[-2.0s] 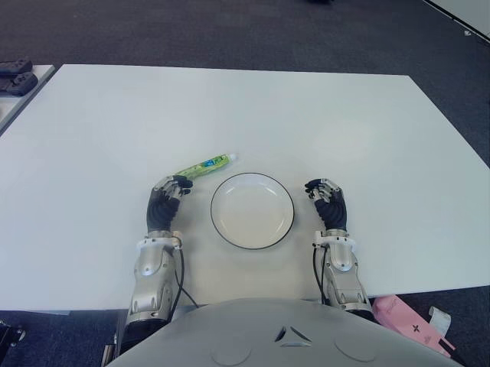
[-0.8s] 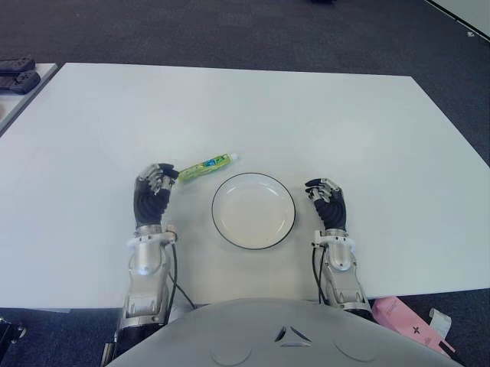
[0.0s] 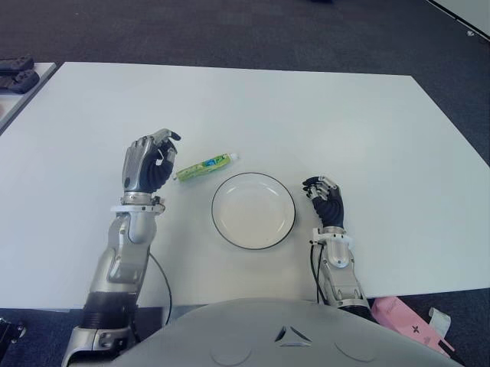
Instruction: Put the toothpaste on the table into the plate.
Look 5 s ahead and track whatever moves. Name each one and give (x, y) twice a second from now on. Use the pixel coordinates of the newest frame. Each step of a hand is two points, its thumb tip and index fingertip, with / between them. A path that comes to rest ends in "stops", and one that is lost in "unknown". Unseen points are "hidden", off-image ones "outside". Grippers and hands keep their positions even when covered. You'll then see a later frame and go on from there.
left robot hand: (171, 150)/(181, 138) (189, 143)/(188, 123) (205, 142)/(201, 117) (213, 153)/(211, 133) (214, 168)/(217, 150) (214, 174)/(218, 158) (216, 174)/(219, 158) (216, 176)/(219, 159) (217, 180)/(217, 161) (219, 182)/(216, 163) (220, 183)/(215, 164)

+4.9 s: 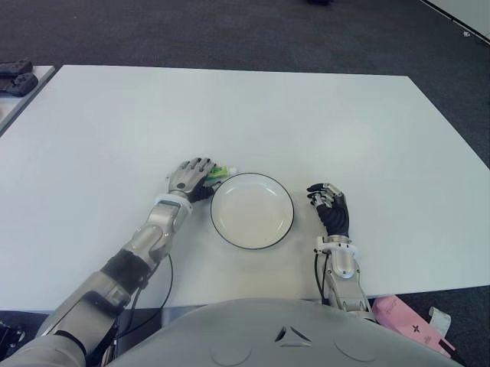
green toothpaste tube: (202, 174) (202, 174) (201, 174) (194, 171) (188, 171) (181, 171) (175, 171) (167, 166) (158, 152) (180, 150) (204, 156)
left robot hand: (220, 183)/(215, 164) (220, 183)/(215, 165) (220, 183)/(215, 165) (209, 175)/(211, 164) (206, 172)/(209, 164) (199, 171)/(203, 163) (193, 170)/(196, 162) (187, 163)/(191, 155) (182, 148)/(188, 138) (204, 148)/(212, 138) (230, 157)/(240, 148)

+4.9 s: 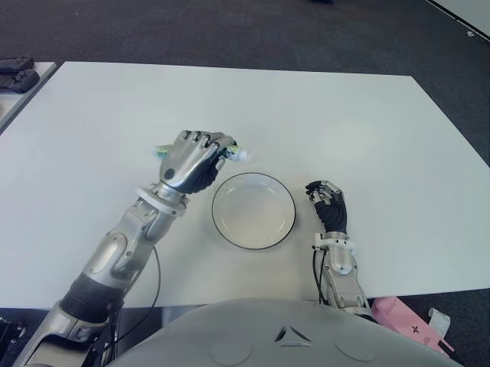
green toothpaste tube: (199, 152) (224, 170) (244, 187) (245, 196) (248, 199) (252, 202) (253, 208) stops
left robot hand: (226, 153)/(236, 144) (248, 173)/(257, 165) (265, 191)/(273, 185) (265, 201)/(272, 195) (265, 204)/(275, 196) (265, 213)/(280, 196) (267, 230)/(283, 190) (265, 234)/(282, 188) (261, 224)/(271, 178) (243, 199)/(239, 165) (225, 180)/(211, 158)

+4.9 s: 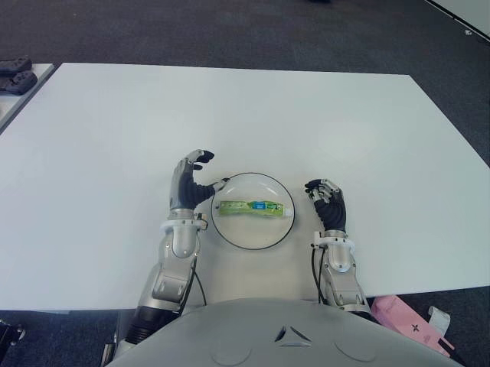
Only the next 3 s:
left robot hand: (229, 179)/(214, 155) (212, 184)/(199, 167) (208, 187)/(197, 175) (208, 190)/(198, 182) (206, 192)/(199, 187) (202, 194)/(199, 183) (197, 196)/(198, 178)

